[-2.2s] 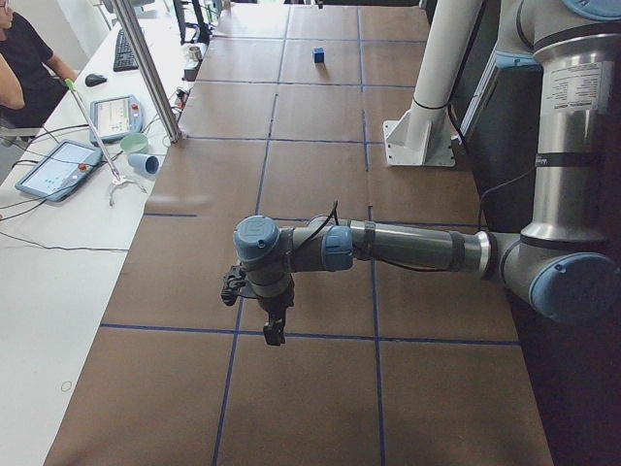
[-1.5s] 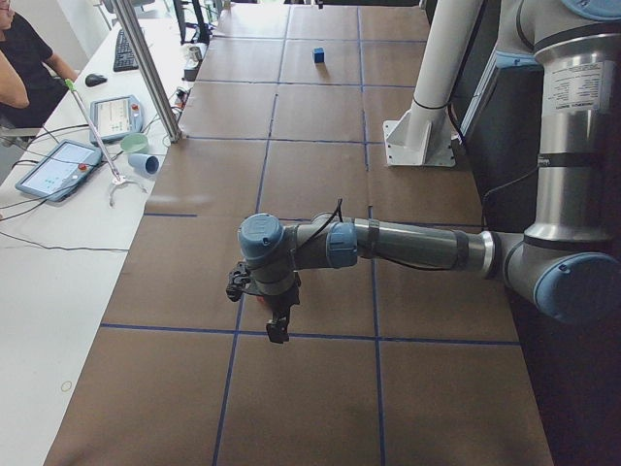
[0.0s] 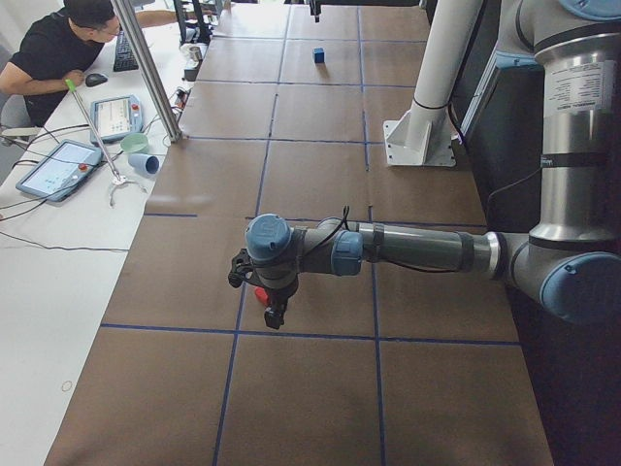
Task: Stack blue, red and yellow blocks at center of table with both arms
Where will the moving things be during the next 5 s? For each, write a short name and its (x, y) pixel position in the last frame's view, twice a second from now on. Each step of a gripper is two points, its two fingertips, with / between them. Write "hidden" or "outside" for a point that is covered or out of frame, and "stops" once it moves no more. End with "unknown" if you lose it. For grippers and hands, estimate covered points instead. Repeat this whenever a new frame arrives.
blue block: (318, 55) (318, 55) (318, 55) (317, 57) (312, 63) (309, 73) (307, 98) (301, 119) (299, 131) (302, 134) (304, 137)
robot's left gripper: (281, 322)/(293, 290) (280, 320)/(292, 288) (279, 319)/(292, 287) (278, 316)/(292, 284) (279, 316)/(292, 284) (279, 315)/(292, 283) (279, 316)/(293, 284) (280, 316)/(293, 284) (281, 310)/(294, 278) stops
robot's right gripper: (317, 23)/(313, 16) (316, 43)/(311, 34) (319, 52)/(313, 43) (321, 56)/(316, 48) (317, 58)/(314, 53) (310, 75)/(307, 71) (307, 101)/(307, 97) (299, 127)/(301, 120) (299, 135)/(301, 128) (303, 139)/(304, 131) (303, 140)/(304, 132)

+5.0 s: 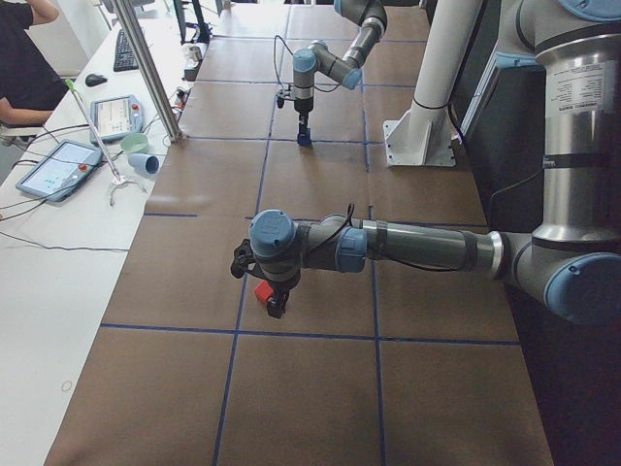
red block: (266, 292) (266, 292) (266, 292) (266, 292) (266, 292) (266, 292) (266, 292) (264, 283) (262, 273) (260, 262) (271, 223)
robot's left gripper: (282, 310)/(294, 278) (280, 298)/(293, 267) (279, 273)/(297, 250) (281, 256)/(299, 237) (272, 268)/(291, 250) (254, 289)/(272, 268) (255, 297)/(271, 275) (258, 305)/(274, 282) (258, 303)/(271, 285) (257, 280)/(266, 267) (254, 210)/(257, 196)
robot's right gripper: (303, 140)/(304, 132) (300, 132)/(301, 120) (301, 91)/(302, 82) (305, 73)/(304, 64) (306, 71)/(305, 62) (306, 71)/(305, 62) (306, 71)/(305, 62) (306, 71)/(305, 62) (306, 71)/(305, 62) (307, 67)/(307, 58) (308, 52)/(308, 43)

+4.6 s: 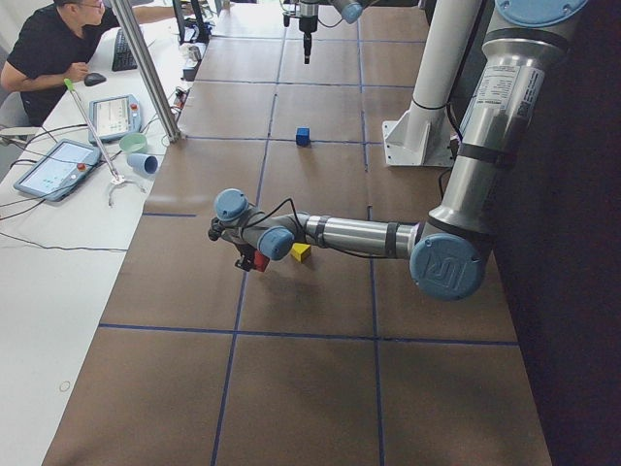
red block: (259, 260) (274, 213) (289, 166) (305, 119) (304, 119) (303, 122) stops
robot's left gripper: (255, 266)/(263, 252) (258, 195)/(260, 180) (286, 148)/(285, 136) (304, 123)/(304, 112) (304, 120)/(304, 111) (301, 126)/(302, 118) (303, 129)/(304, 121) (301, 130)/(303, 122) (302, 131)/(304, 123) (302, 132)/(304, 122) (297, 120)/(300, 105)
robot's right gripper: (308, 64)/(307, 55) (308, 49)/(308, 40) (306, 40)/(305, 31) (306, 35)/(304, 26) stops

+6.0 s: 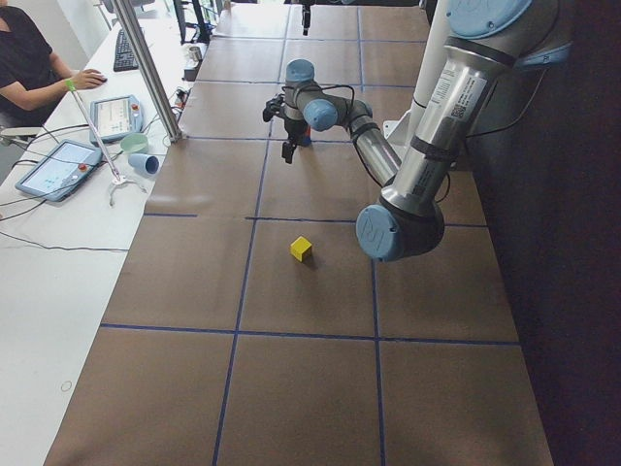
yellow block: (301, 249) (301, 249) (301, 249) (301, 249) (301, 249) (301, 249) (297, 236) (291, 213) (296, 154) (301, 118) (302, 116)
robot's left gripper: (289, 165)/(299, 148) (279, 218)/(295, 201) (271, 255)/(289, 237) (278, 256)/(294, 236) (286, 253)/(302, 233) (291, 255)/(306, 235) (289, 256)/(299, 244) (284, 227)/(292, 215) (290, 153)/(295, 141) (293, 120)/(296, 110) (301, 123)/(303, 113)

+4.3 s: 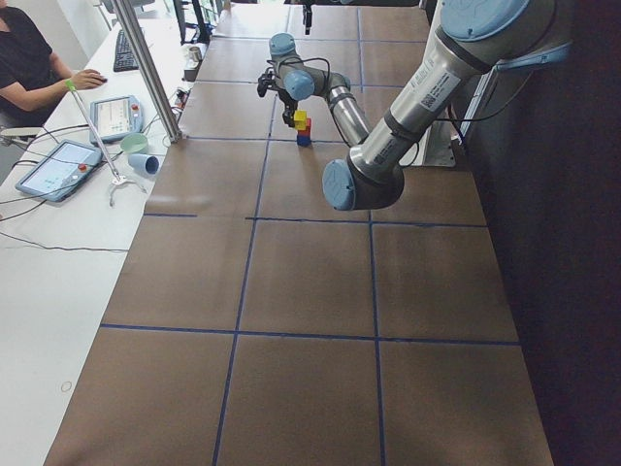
robot's left gripper: (292, 128)/(295, 117) (299, 121)/(301, 112) (301, 121)/(303, 111) (297, 120)/(299, 111) (298, 122)/(300, 113) (297, 122)/(301, 107) (294, 110)/(298, 94) (289, 124)/(295, 106) (279, 182)/(291, 163) (264, 265)/(279, 239) (265, 312)/(278, 280)
robot's right gripper: (307, 34)/(305, 25) (307, 35)/(305, 25) (307, 34)/(305, 25) (307, 34)/(305, 25) (307, 34)/(306, 25) (307, 34)/(305, 25) (307, 34)/(305, 25) (306, 31)/(304, 23) (302, 14)/(299, 7) (305, 3)/outside (307, 3)/outside

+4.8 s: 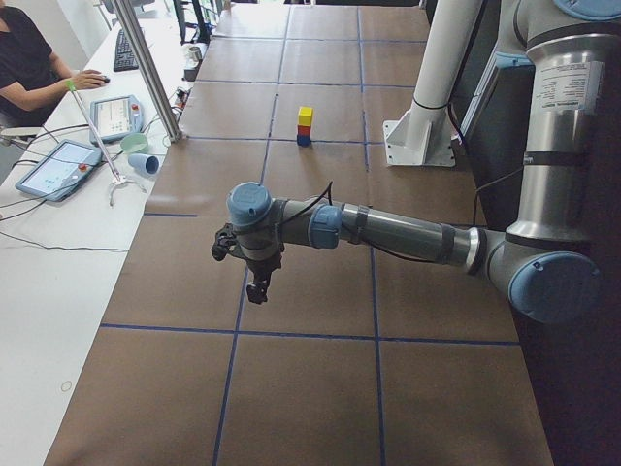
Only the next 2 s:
robot's left gripper: (264, 300)/(277, 269) (267, 318)/(279, 285) (283, 331)/(294, 297) (288, 333)/(297, 299) (292, 328)/(301, 294)

